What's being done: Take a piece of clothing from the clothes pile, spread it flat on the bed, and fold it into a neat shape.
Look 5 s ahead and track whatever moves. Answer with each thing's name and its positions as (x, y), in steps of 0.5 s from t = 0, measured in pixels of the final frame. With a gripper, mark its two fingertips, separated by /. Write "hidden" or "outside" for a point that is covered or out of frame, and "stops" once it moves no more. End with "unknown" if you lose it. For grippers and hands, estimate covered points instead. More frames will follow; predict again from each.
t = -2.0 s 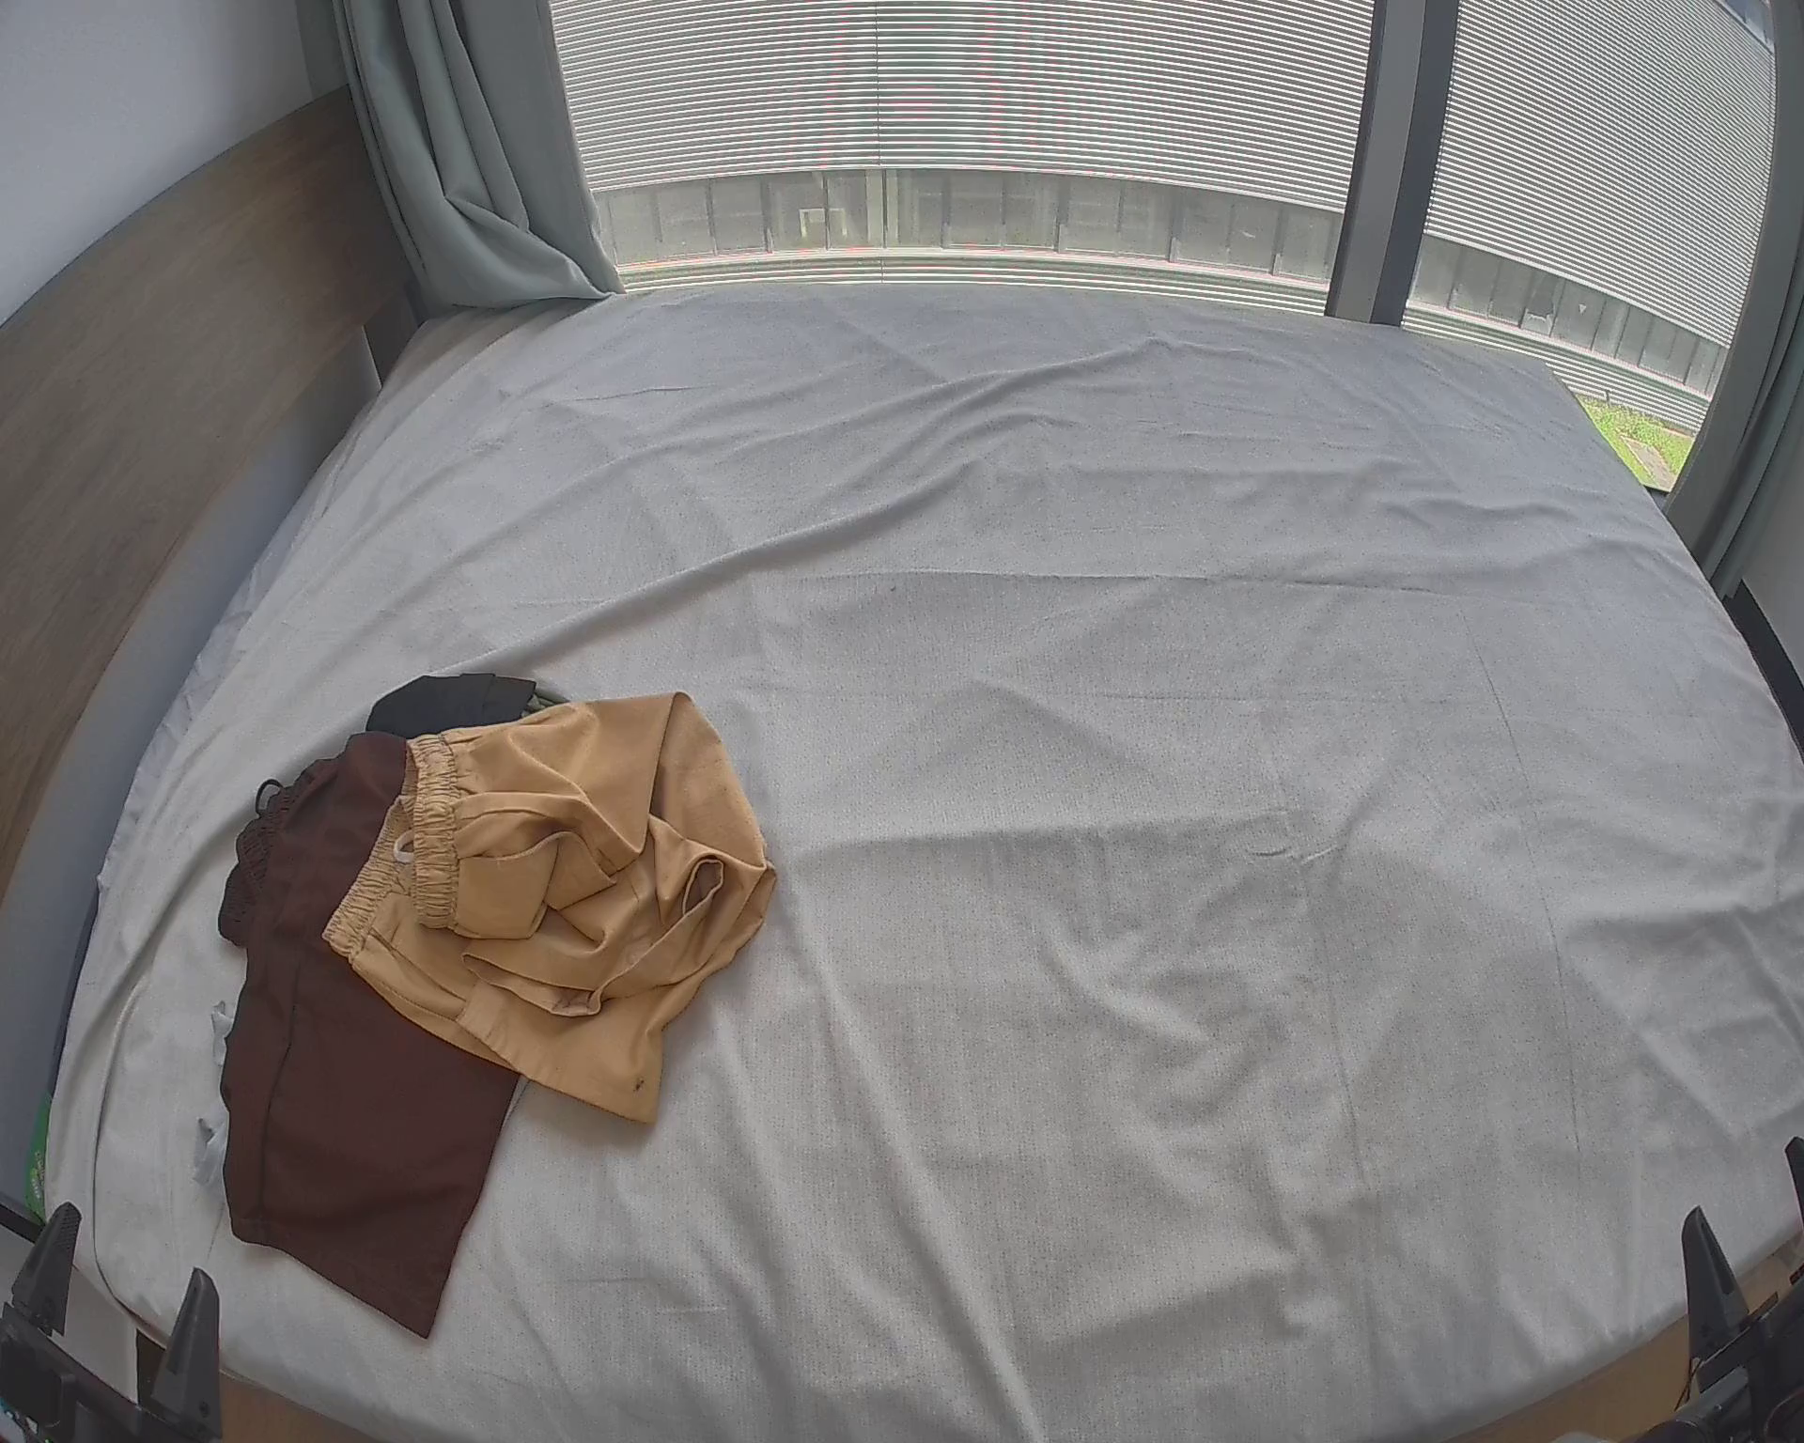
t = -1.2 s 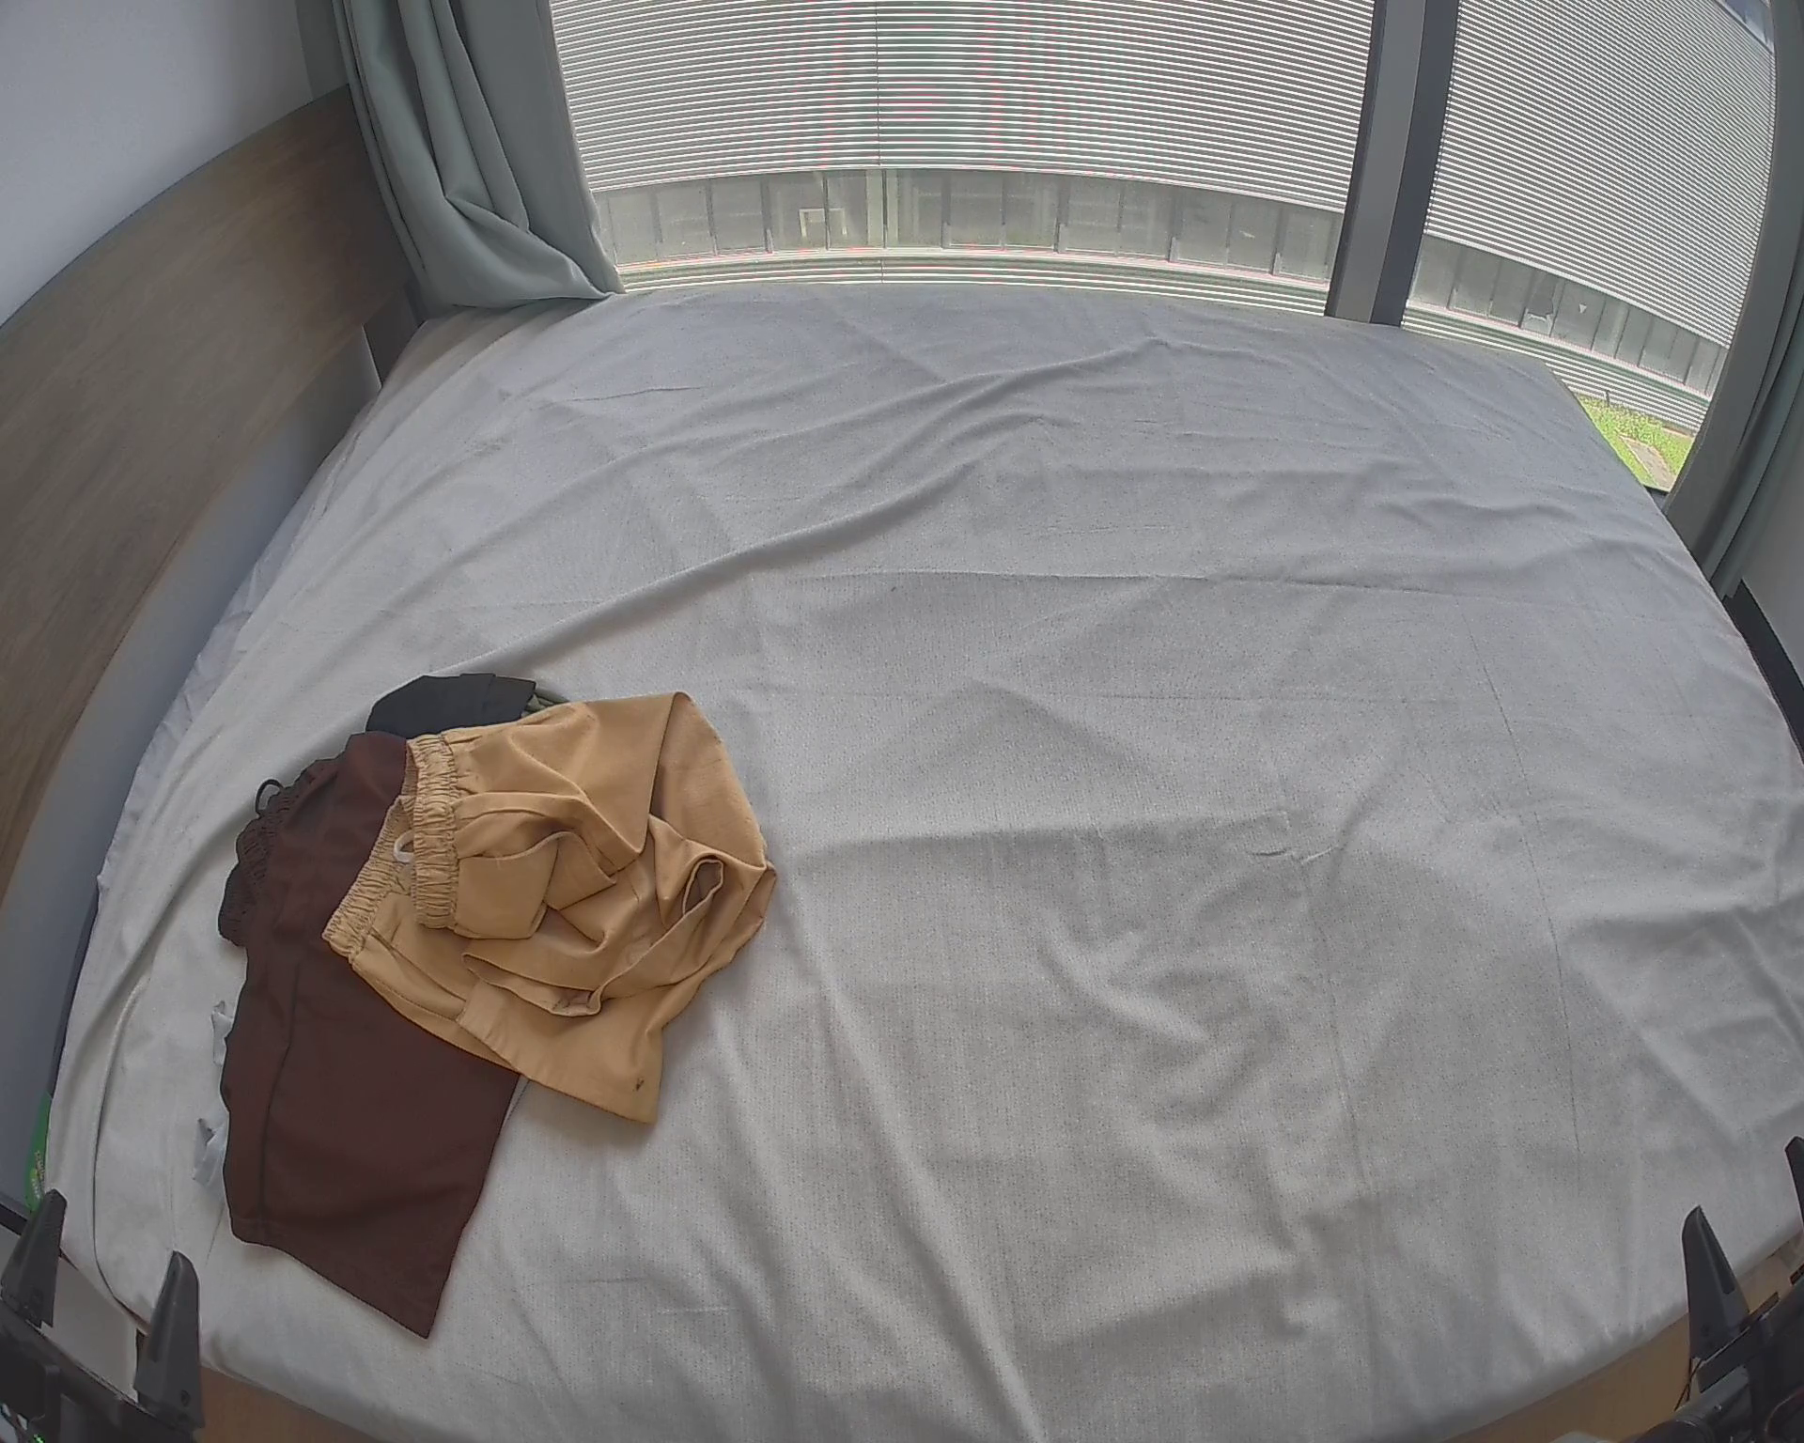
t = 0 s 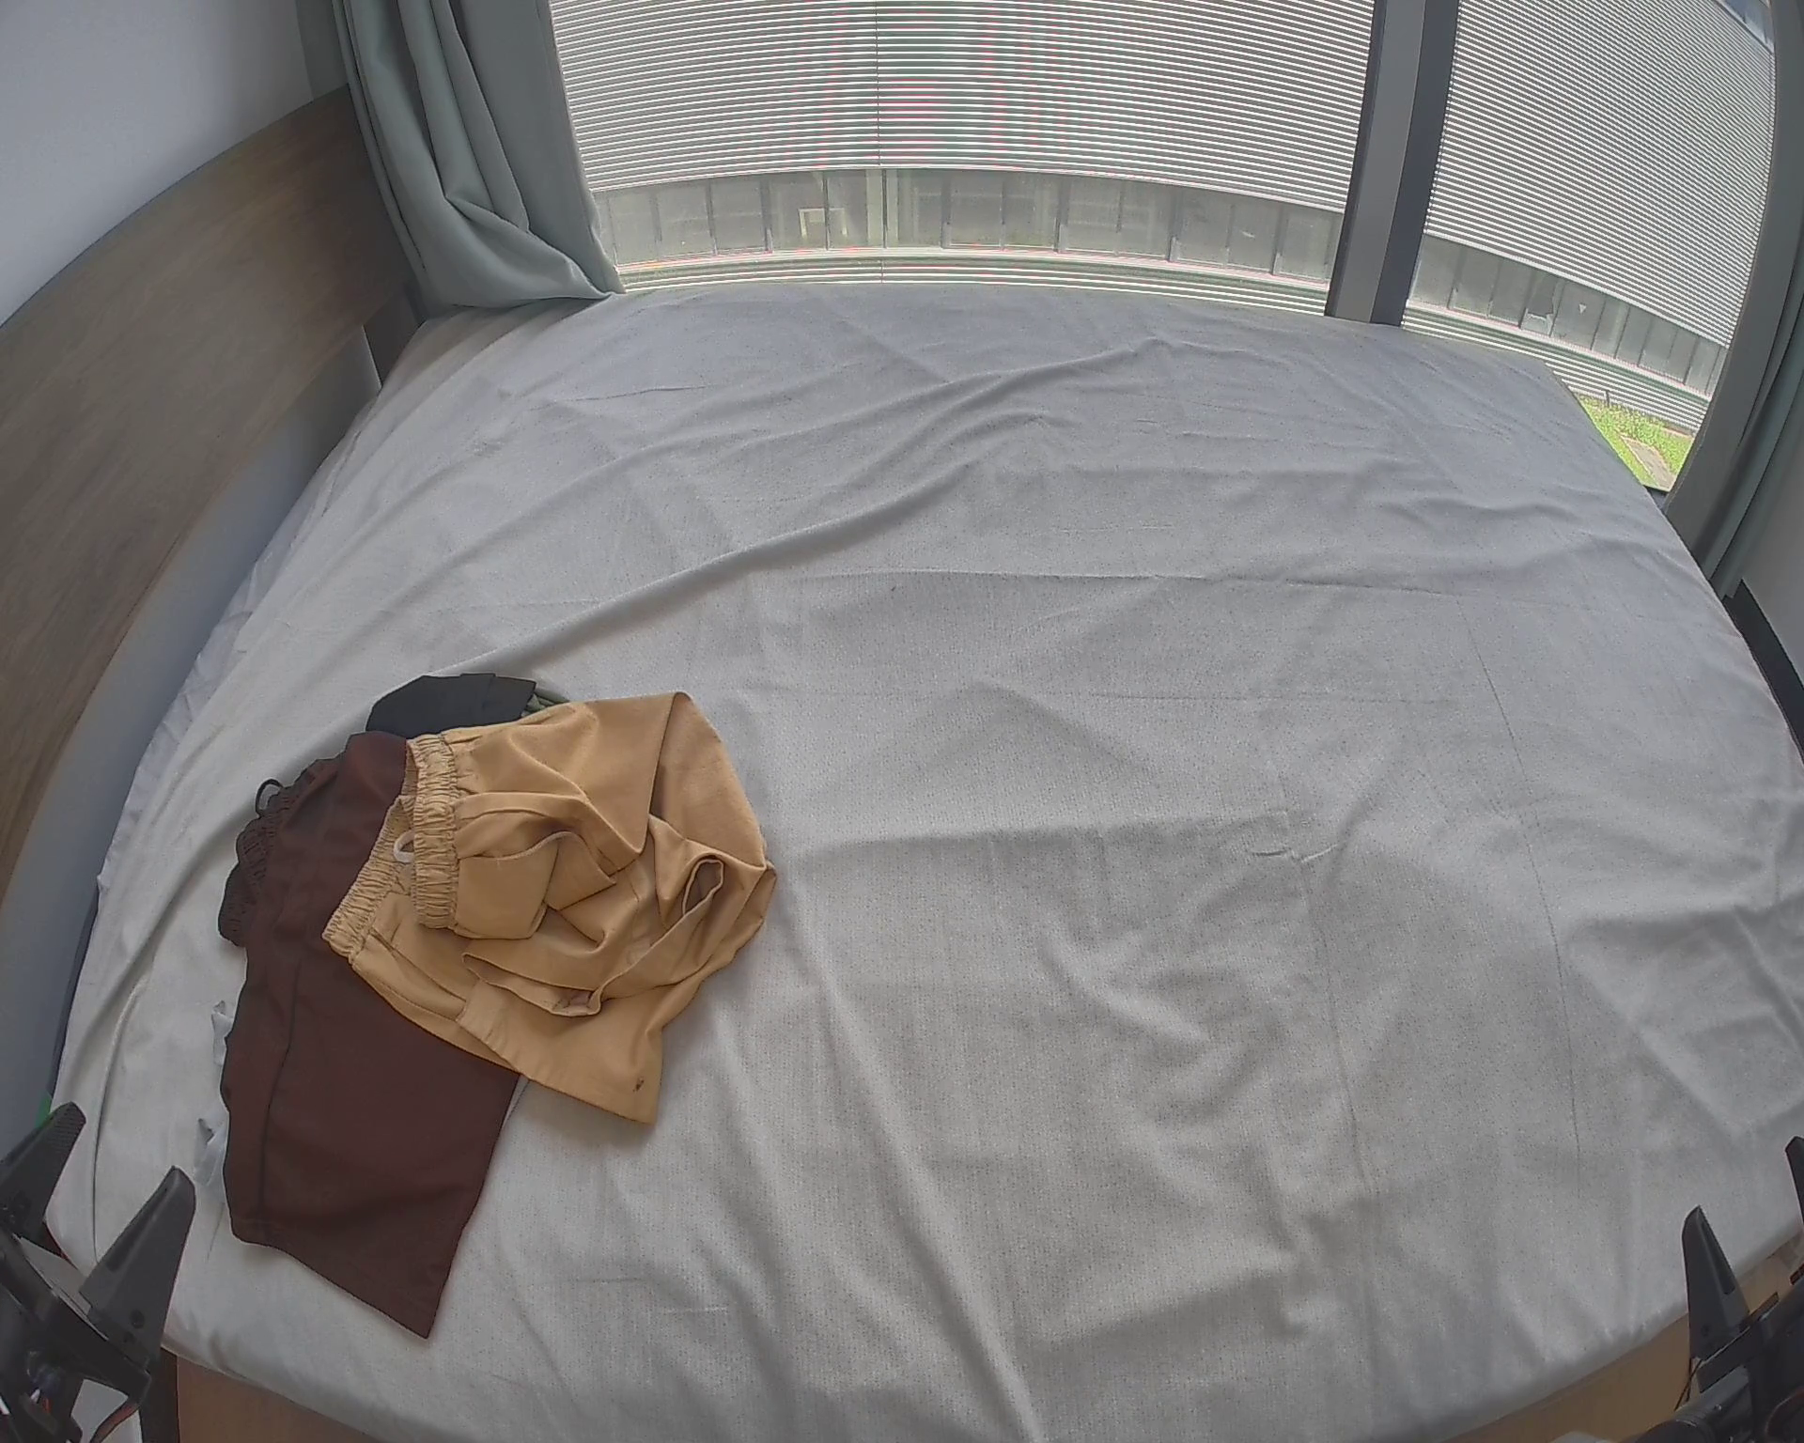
robot's left gripper: (81, 1112)/(183, 1178) (111, 1066)/(203, 1118) (172, 1007)/(264, 1036) (218, 945)/(307, 956) (235, 914)/(317, 908) (278, 884)/(360, 871) (299, 868)/(377, 850) (321, 848)/(397, 826) (352, 837)/(425, 813) (389, 844)/(462, 821) (405, 835)/(478, 817)

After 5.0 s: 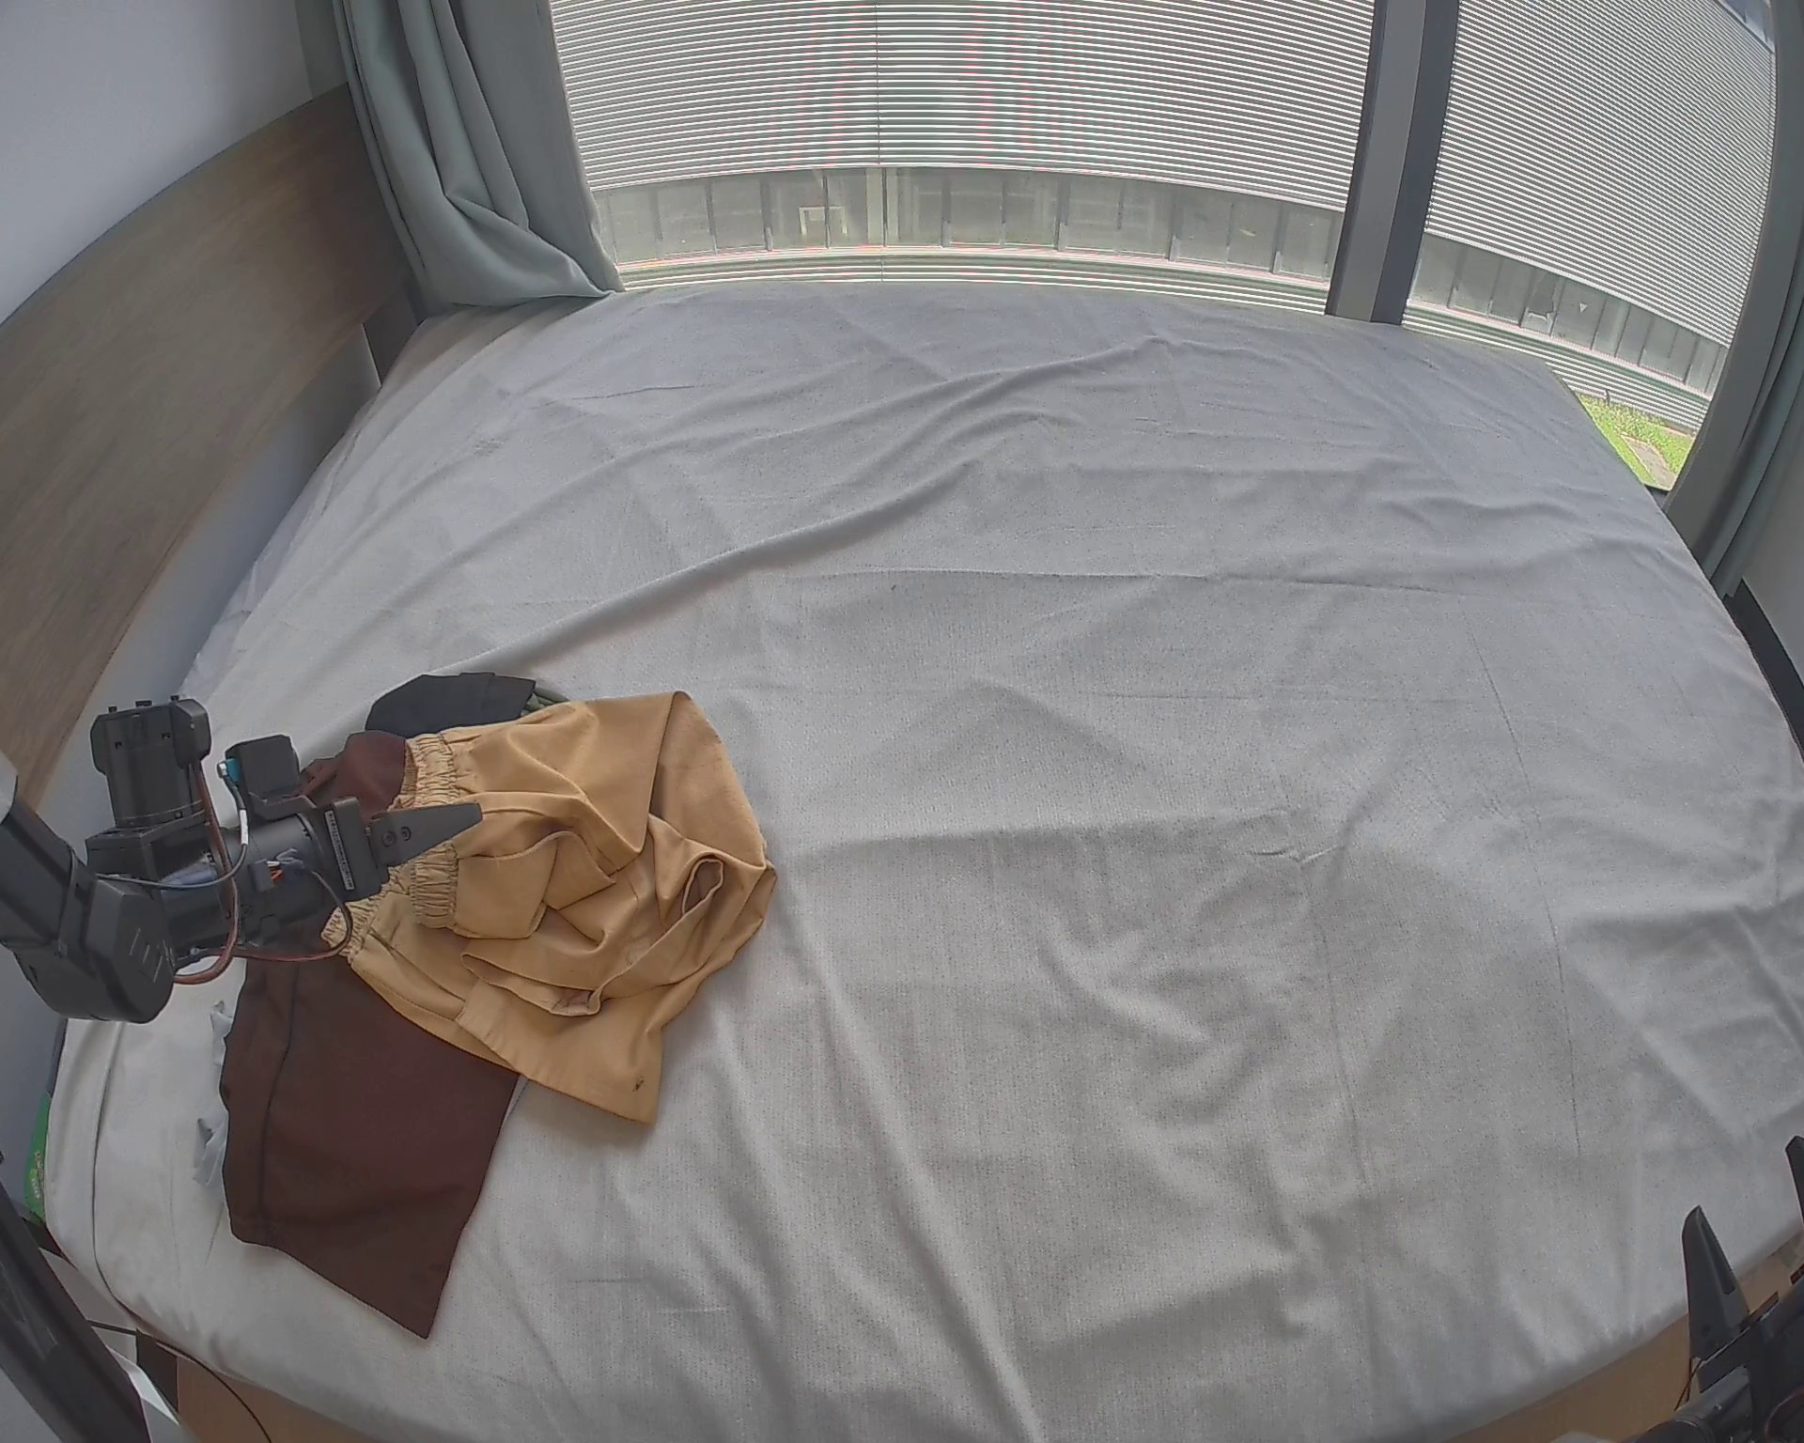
robot's left gripper: (405, 835)/(478, 817) (418, 836)/(493, 818) (448, 850)/(522, 835) (460, 852)/(535, 840) (487, 839)/(491, 838) (476, 847)/(481, 846) (461, 835)/(465, 834) (482, 841)/(486, 841) (488, 832)/(491, 831) (515, 825)/(519, 823) (530, 795)/(534, 792)

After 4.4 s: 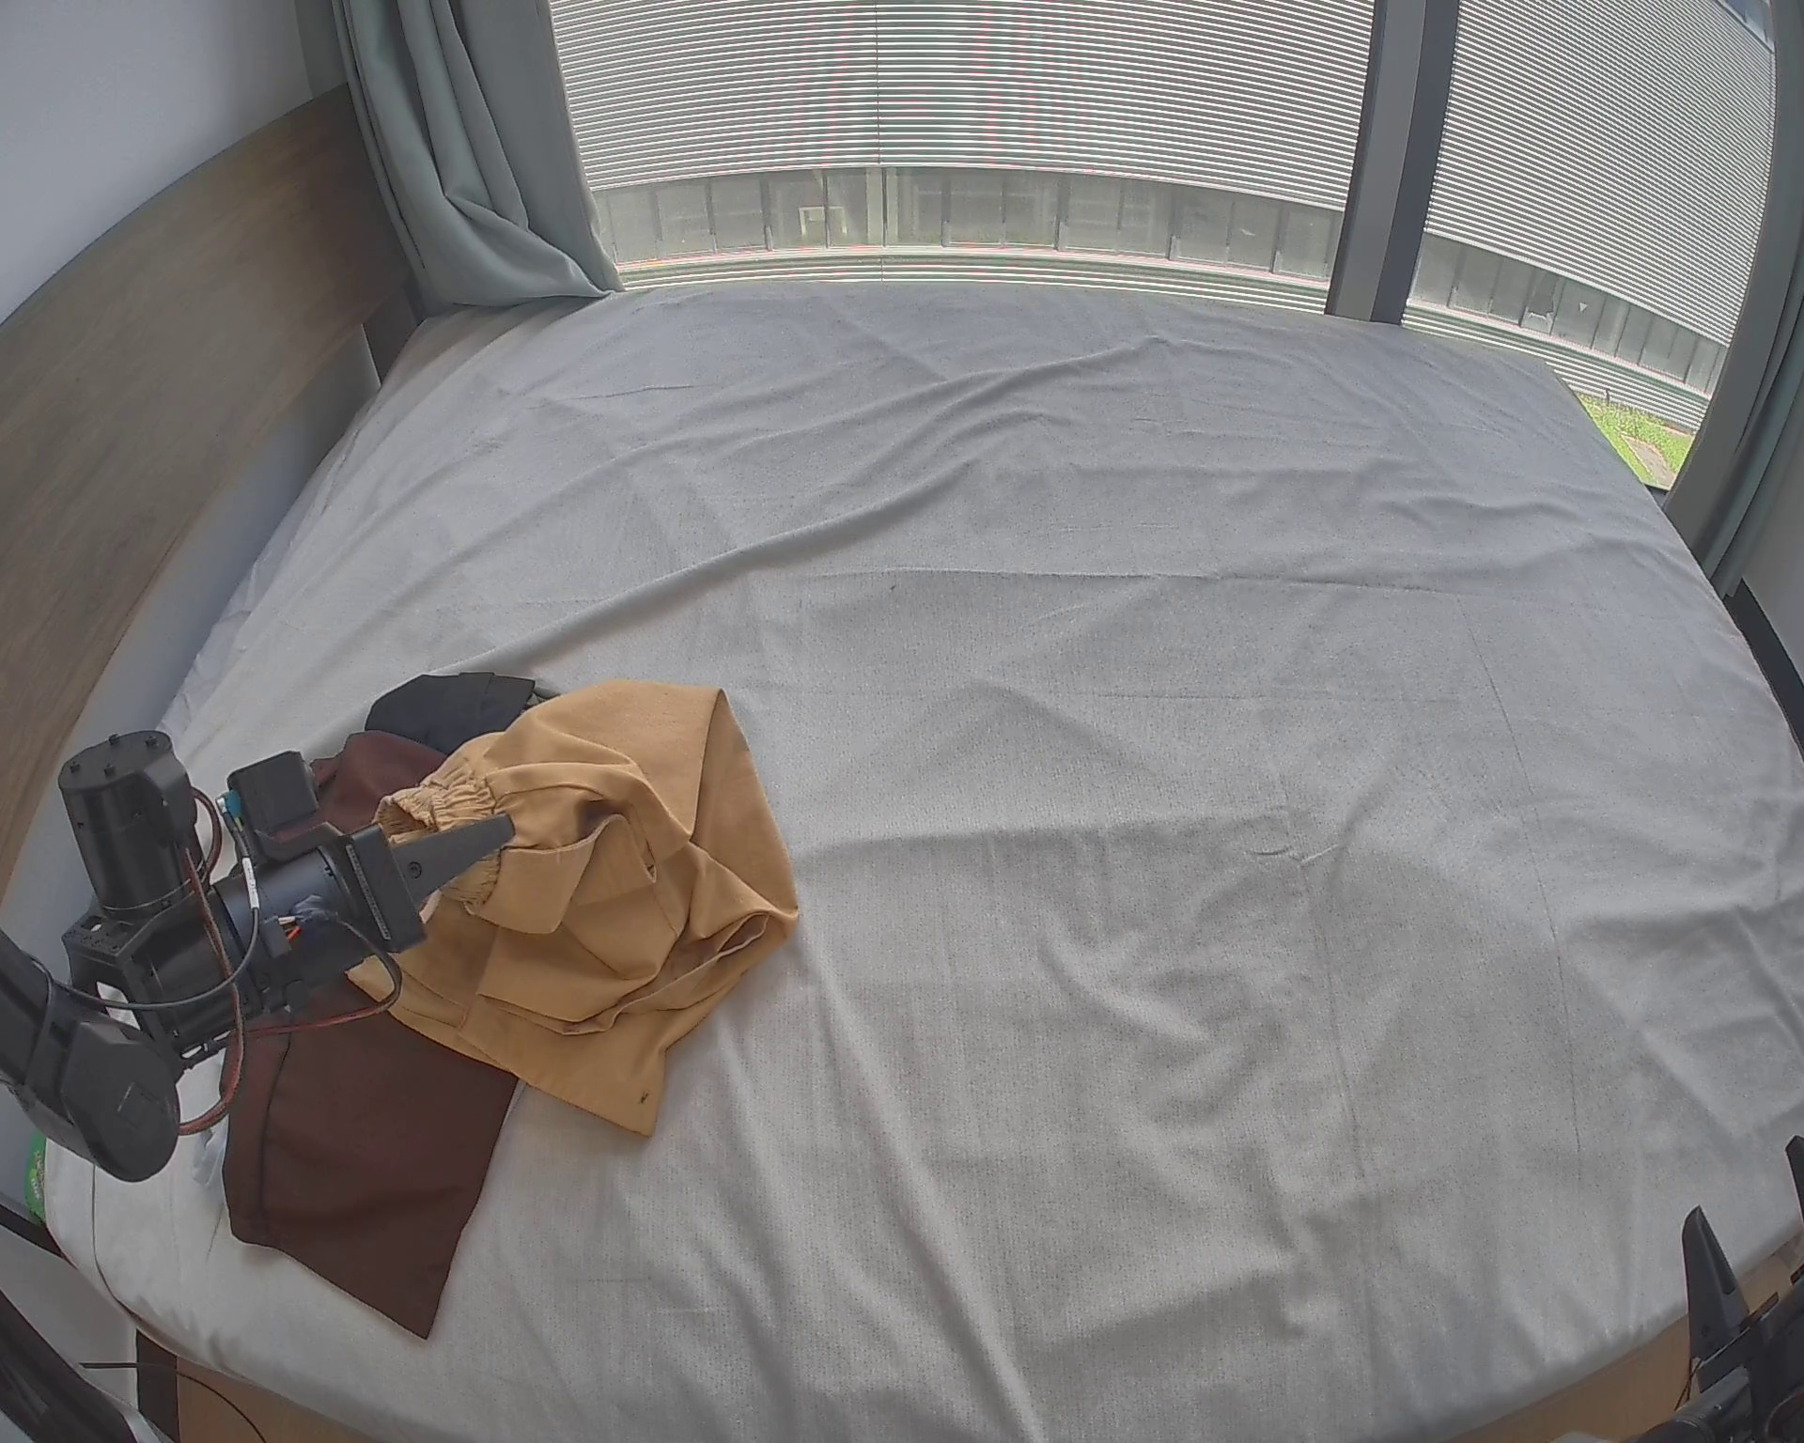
tan drawstring shorts: (583, 899) (594, 892) (606, 885) (628, 880) (697, 883) (771, 887) (851, 891) (956, 920) (1060, 937) (1159, 899) (1257, 861)
robot's left gripper: (505, 830)/(510, 829) (523, 794)/(527, 792) (575, 718)/(578, 713) (629, 650)/(632, 643) (677, 607)/(680, 598) (757, 588)/(760, 578) (882, 563)/(886, 553) (1096, 650)/(1103, 641) (1285, 753)/(1293, 744) (1495, 630)/(1504, 619) (1530, 326)/(1537, 311)

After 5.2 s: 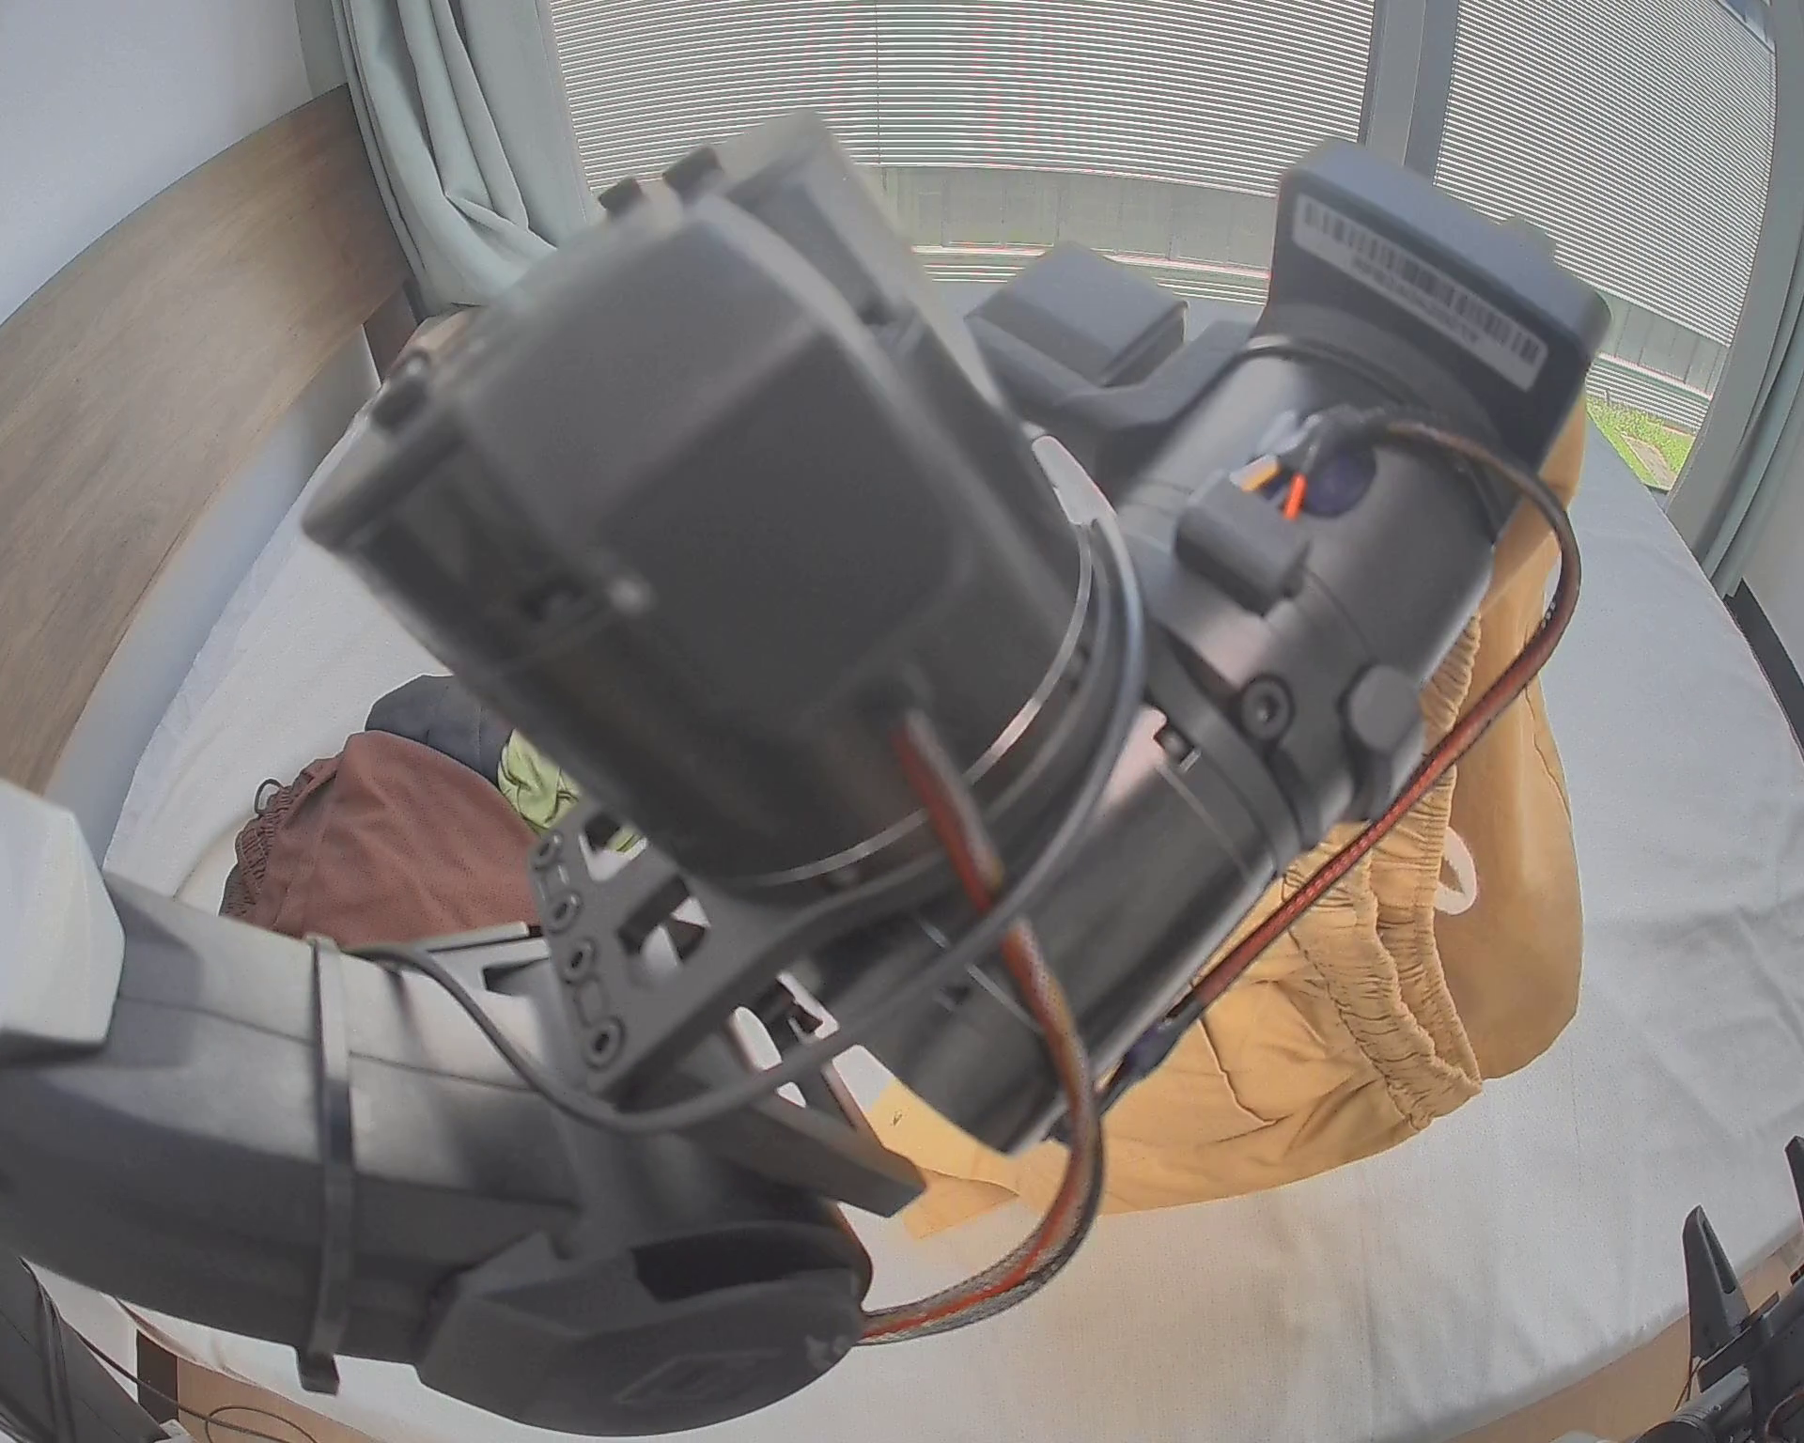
tan drawstring shorts: (1297, 845) (1192, 882) (1088, 918) (1012, 950) (956, 978) (899, 1006) (872, 1022) stops
robot's left gripper: (1528, 252)/(1534, 236) (1331, 524)/(1337, 512) (1097, 623)/(1102, 614) (949, 656)/(953, 648) (840, 738)/(844, 733) (730, 773)/(735, 769) (695, 813)/(701, 810) (676, 825)/(682, 823) stops
robot's right gripper: (1697, 1209)/(1792, 1141) (1697, 1209)/(1792, 1141) (1697, 1209)/(1792, 1141) (1697, 1209)/(1793, 1141) (1697, 1209)/(1793, 1141) (1697, 1209)/(1793, 1141) (1697, 1209)/(1793, 1141) (1694, 1212)/(1790, 1144) (1694, 1213)/(1790, 1142) outside (1736, 997)/outside

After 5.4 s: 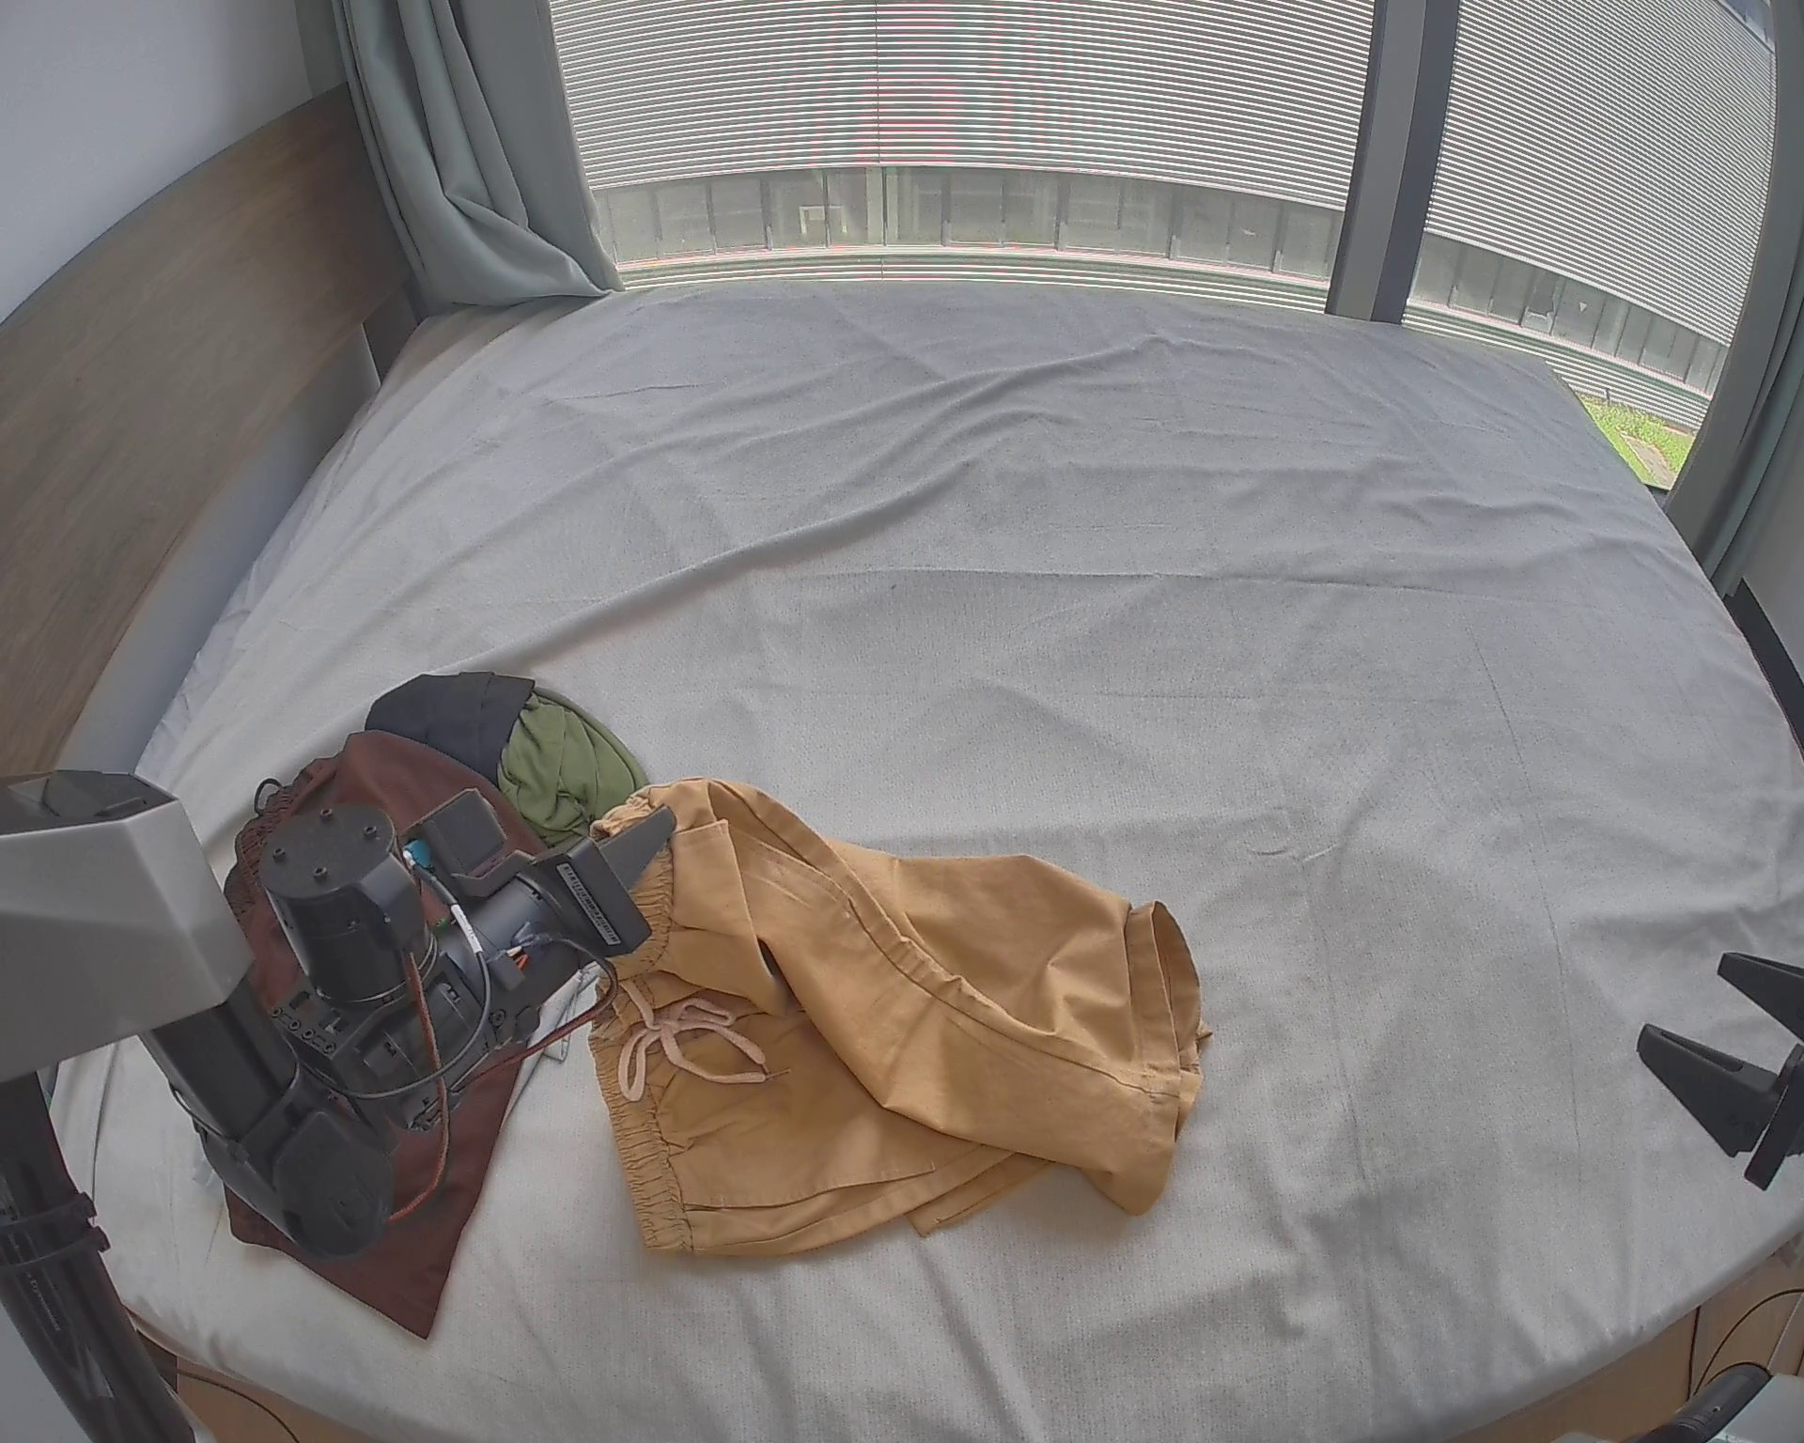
robot's left gripper: (664, 824)/(670, 822) (665, 826)/(671, 824) (662, 822)/(668, 820) (656, 820)/(661, 818) (652, 818)/(658, 816) (644, 818)/(649, 816) (635, 818)/(640, 816) stops
robot's right gripper: (1648, 1028)/(1726, 957) (1595, 951)/(1666, 882) (1486, 892)/(1562, 853) (1377, 872)/(1453, 861) (1300, 902)/(1382, 890) (1241, 925)/(1325, 924) (1188, 944)/(1272, 949) (1156, 985)/(1241, 989) (1115, 1024)/(1199, 1034) (1100, 1045)/(1185, 1053) (1068, 1064)/(1154, 1068)

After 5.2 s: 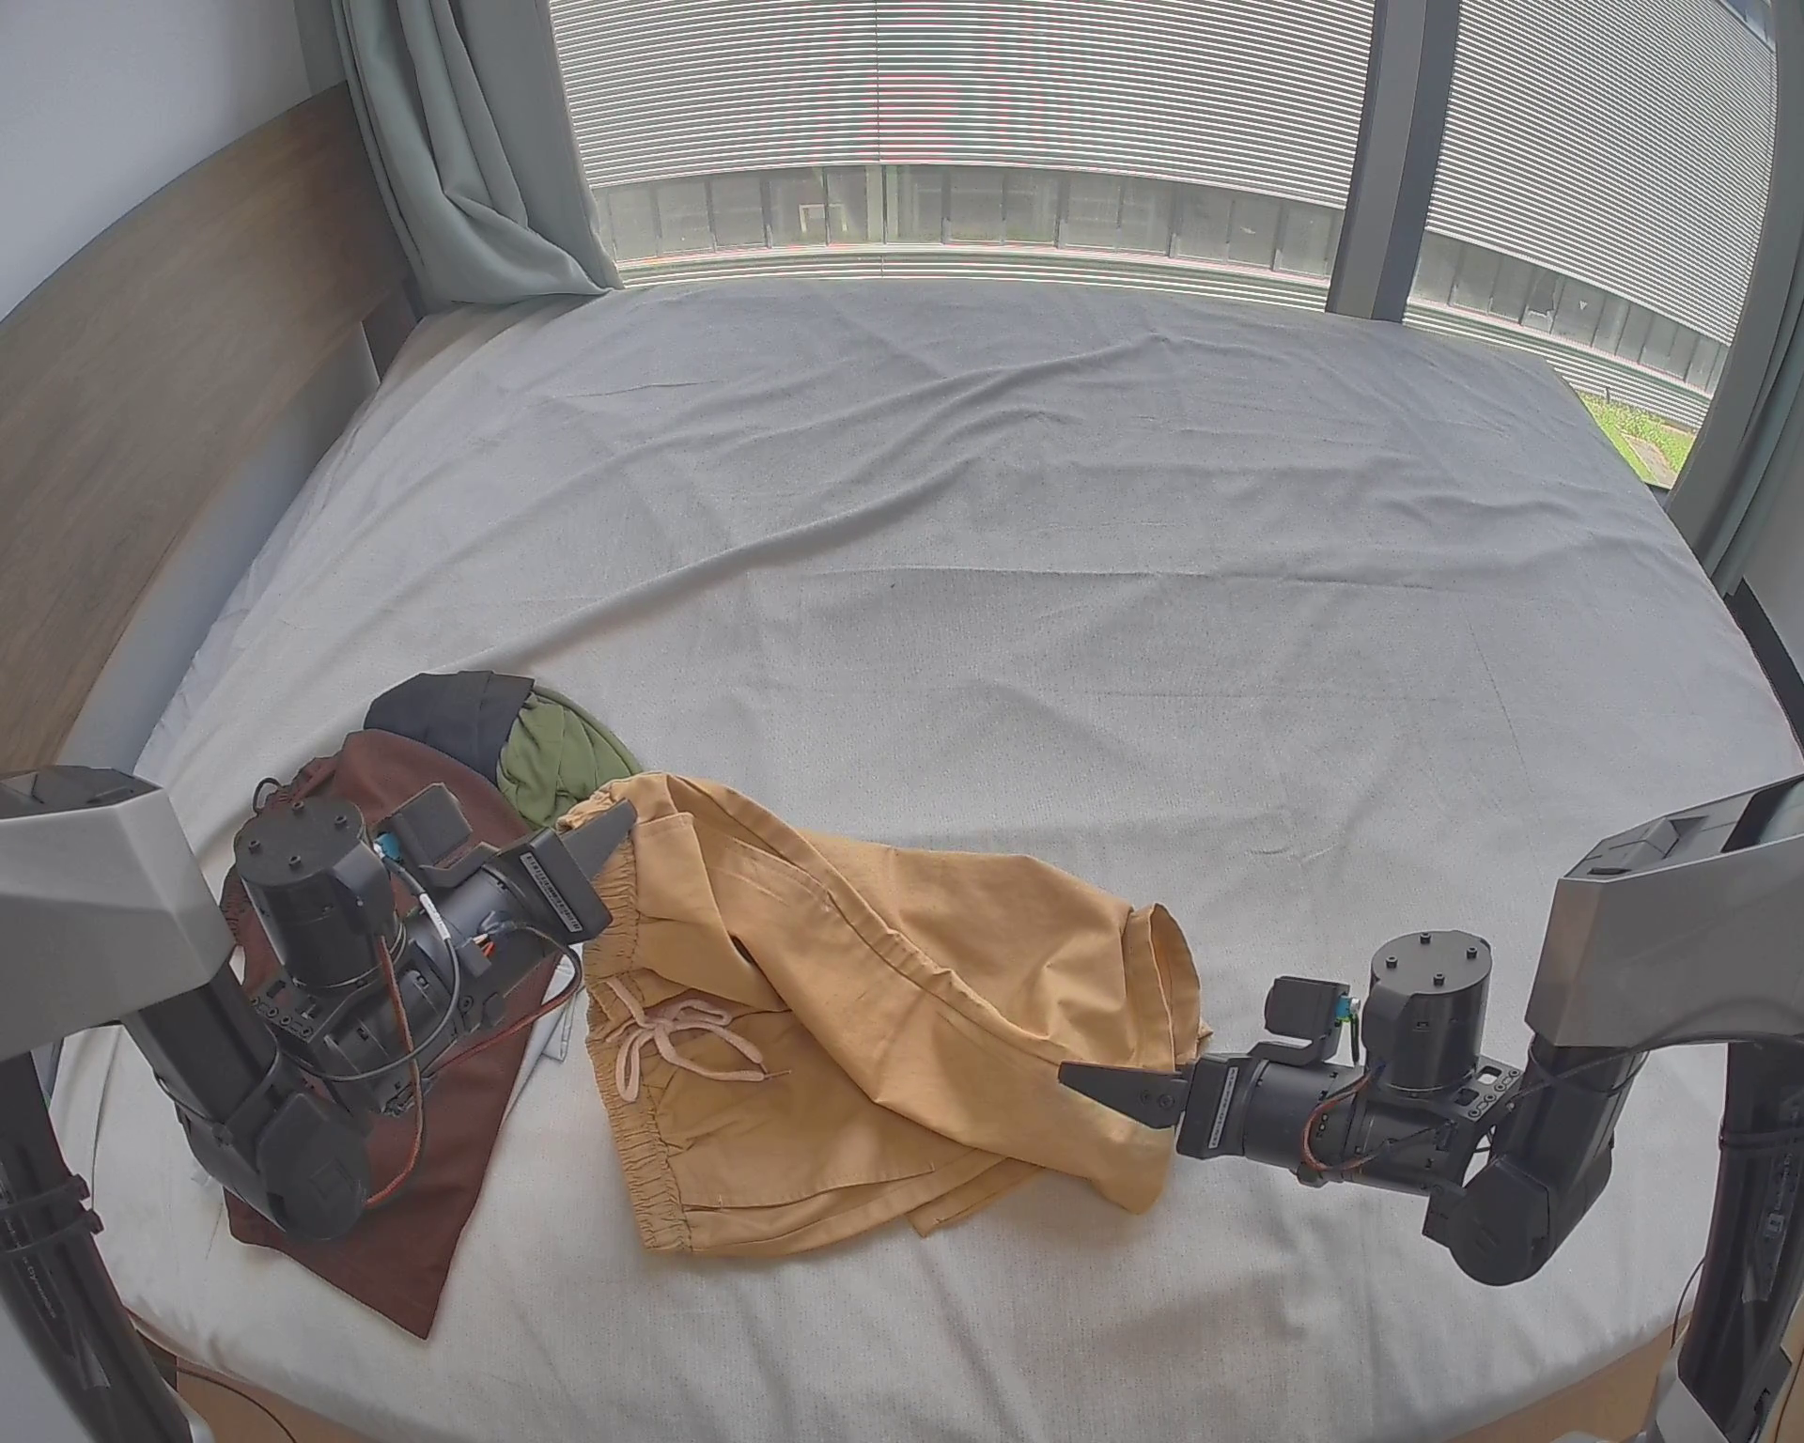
robot's right gripper: (1065, 1064)/(1150, 1063) (1066, 1101)/(1150, 1095) (1116, 1081)/(1120, 1081) (1144, 1074)/(1147, 1074) (1101, 1090)/(1150, 1075) (1065, 1103)/(1132, 1080) (1035, 1114)/(1104, 1088) (1069, 1096)/(1073, 1095) (1085, 1042)/(1088, 1040) (1105, 987)/(1107, 985) (1127, 944)/(1130, 942)

